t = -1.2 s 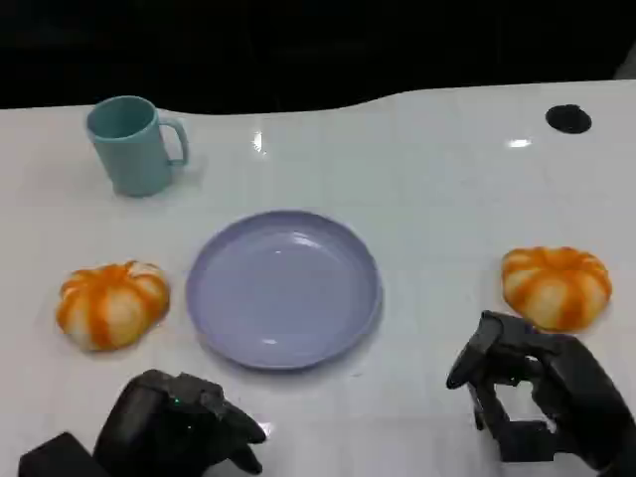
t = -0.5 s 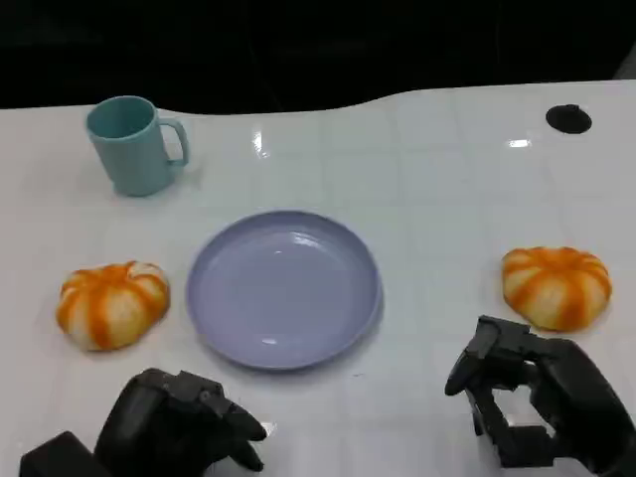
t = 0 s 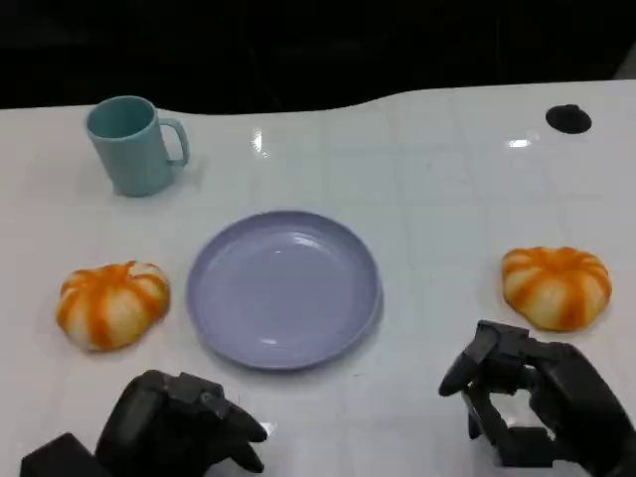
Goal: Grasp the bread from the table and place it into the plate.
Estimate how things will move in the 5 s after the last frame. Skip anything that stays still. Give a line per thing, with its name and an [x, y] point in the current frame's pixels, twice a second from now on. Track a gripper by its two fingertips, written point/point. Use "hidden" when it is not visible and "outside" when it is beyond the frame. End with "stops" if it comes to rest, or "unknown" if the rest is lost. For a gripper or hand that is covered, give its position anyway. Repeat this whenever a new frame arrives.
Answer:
orange striped bread roll: [555, 288] [555, 288] [555, 288] [555, 288] [555, 288] [555, 288] [553, 286] [513, 273] [467, 254] [368, 268] [299, 280]
right gripper: [472, 437]/[440, 394] [475, 395]/[441, 331] [477, 353]/[442, 269] [504, 350]/[470, 263] [531, 347]/[498, 256] [546, 340]/[516, 255] [543, 325]/[518, 262] [503, 317]/[479, 266] [459, 307]/[437, 263] [372, 317]/[346, 279] [307, 328]/[275, 285]

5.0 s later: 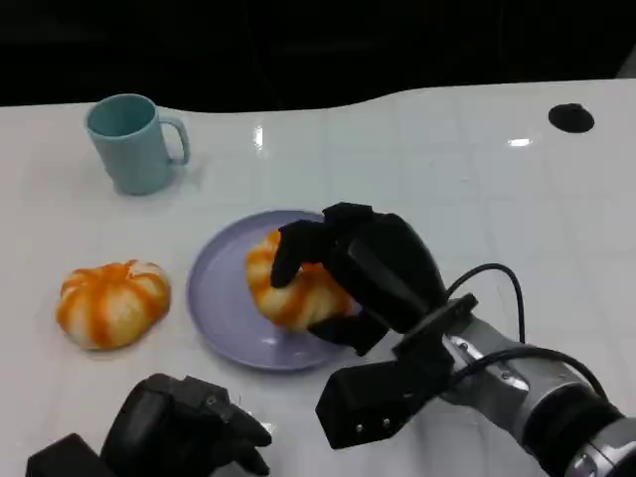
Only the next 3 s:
orange striped bread roll: [299, 280] [266, 311] [272, 311] stops
right gripper: [307, 328]/[275, 285] [300, 316]/[246, 253] [340, 340]/[292, 266] [401, 364]/[366, 298] [478, 411]/[443, 379] [483, 421]/[445, 386] [487, 429]/[446, 393]

